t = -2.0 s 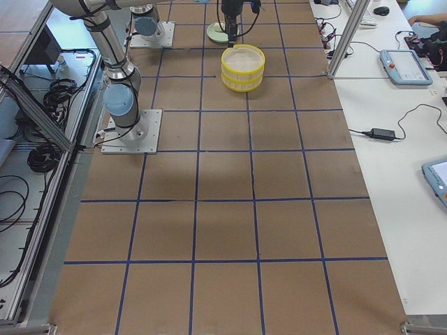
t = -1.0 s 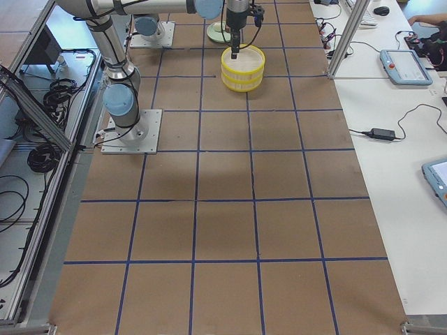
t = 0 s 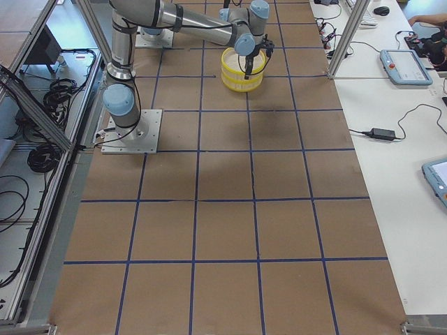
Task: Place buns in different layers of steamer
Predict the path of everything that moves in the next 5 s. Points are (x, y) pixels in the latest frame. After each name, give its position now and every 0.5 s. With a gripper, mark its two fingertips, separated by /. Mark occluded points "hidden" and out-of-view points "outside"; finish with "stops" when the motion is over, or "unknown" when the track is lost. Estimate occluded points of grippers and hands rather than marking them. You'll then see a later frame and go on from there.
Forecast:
yellow steamer layer: (243, 64) (244, 64) (245, 69) (248, 84) (251, 99) (253, 107) (253, 104) (253, 102) (253, 90) (252, 70) (250, 61)
right gripper: (247, 79)/(248, 75) (245, 78)/(246, 75) (245, 83)/(246, 80) (250, 100)/(250, 97) (254, 117)/(255, 114) (257, 126)/(258, 123) (257, 124)/(257, 121) (256, 121)/(257, 118) (254, 108)/(255, 105) (250, 86)/(250, 83) (246, 76)/(247, 74)
left gripper: (228, 21)/(228, 17) (227, 26)/(227, 22) (228, 30)/(228, 26) (235, 30)/(235, 26) (241, 31)/(242, 26) (246, 32)/(247, 28) (248, 34)/(249, 30) (250, 37)/(251, 32) outside outside outside

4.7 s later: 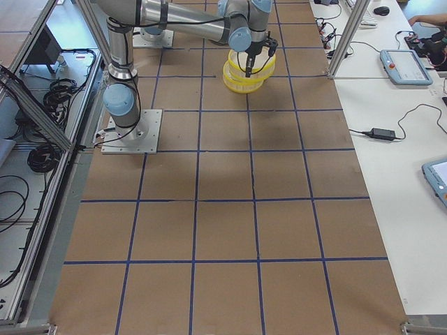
brown bun: hidden hidden hidden hidden hidden (246, 6) (247, 5) hidden hidden (249, 52) (249, 52)
right gripper: (248, 77)/(249, 74) (245, 76)/(246, 73) (242, 75)/(242, 73) (242, 78)/(242, 75) (241, 79)/(242, 76) (241, 79)/(242, 76) (240, 77)/(242, 73) (244, 70)/(245, 66) (247, 63)/(248, 58) (247, 54)/(248, 49) (244, 53)/(245, 48)
left gripper: outside outside (239, 24)/(239, 20) (246, 18)/(246, 13) (246, 12)/(247, 8) (246, 7)/(247, 3) (247, 6)/(247, 2) outside outside outside outside

